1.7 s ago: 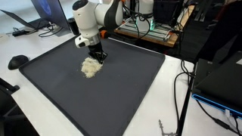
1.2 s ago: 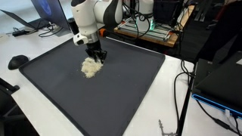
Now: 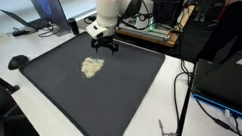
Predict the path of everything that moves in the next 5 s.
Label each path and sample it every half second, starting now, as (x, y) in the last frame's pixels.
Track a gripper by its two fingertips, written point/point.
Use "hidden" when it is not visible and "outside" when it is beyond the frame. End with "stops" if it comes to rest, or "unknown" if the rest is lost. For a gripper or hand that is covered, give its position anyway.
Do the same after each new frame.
gripper: (97, 52)/(111, 55) (103, 53)/(117, 54) (104, 60)/(117, 59) (101, 68)/(113, 64) (93, 67)/(107, 63) (88, 67)/(102, 64) (79, 62)/(92, 60) (72, 59)/(84, 57) (70, 56)/(79, 53) (74, 54)/(81, 52) (82, 49)/(88, 46)

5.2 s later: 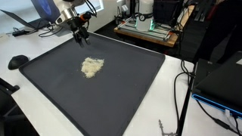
gripper: (83, 48)/(89, 45) (86, 43)/(91, 41) (88, 43)/(94, 41) (91, 39)/(98, 38) (94, 36)/(104, 35) (96, 37)/(108, 38) (98, 41)/(112, 43) (92, 40)/(105, 43) (94, 39)/(109, 44) (103, 48)/(117, 50) (109, 57)/(121, 56)

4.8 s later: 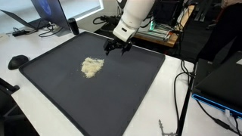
gripper: (107, 55)/(120, 55) (110, 59)/(121, 57) (111, 63)/(119, 57) (110, 67)/(117, 59) (106, 63)/(116, 56) (100, 55)/(114, 49) (91, 54)/(105, 50) (86, 54)/(100, 52) (84, 54)/(98, 55) (88, 57)/(102, 58) (91, 61)/(104, 61)

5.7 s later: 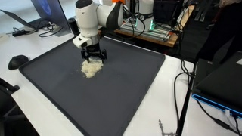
gripper: (89, 63)/(102, 63) (89, 64)/(101, 63) (92, 65)/(100, 64) (96, 65)/(98, 65) (98, 65)/(99, 64) (98, 64)/(99, 64) (95, 64)/(99, 64) (89, 61)/(100, 60) (92, 59)/(106, 59) (99, 59)/(112, 59) (106, 61)/(119, 58)

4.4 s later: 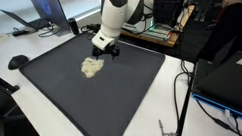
pile of white rice: (92, 67) (92, 67) (92, 67) (92, 67) (92, 67) (92, 67) (92, 67) (92, 67) (92, 67) (26, 69) (71, 67)
gripper: (97, 59)/(111, 59) (105, 60)/(118, 58) (107, 66)/(119, 63) (104, 71)/(116, 65) (95, 70)/(108, 64) (91, 70)/(105, 64) (84, 67)/(98, 61) (78, 63)/(90, 57) (73, 59)/(84, 53) (73, 58)/(82, 50) (74, 58)/(82, 50)

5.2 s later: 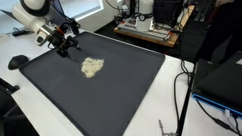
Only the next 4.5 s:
gripper: (74, 59)/(82, 51) (74, 57)/(82, 50) (79, 53)/(87, 46) (84, 50)/(91, 44) (87, 50)/(93, 46) (88, 51)/(95, 48) (88, 51)/(96, 49) (87, 50)/(96, 50) (88, 50)/(98, 50) (89, 50)/(101, 51)

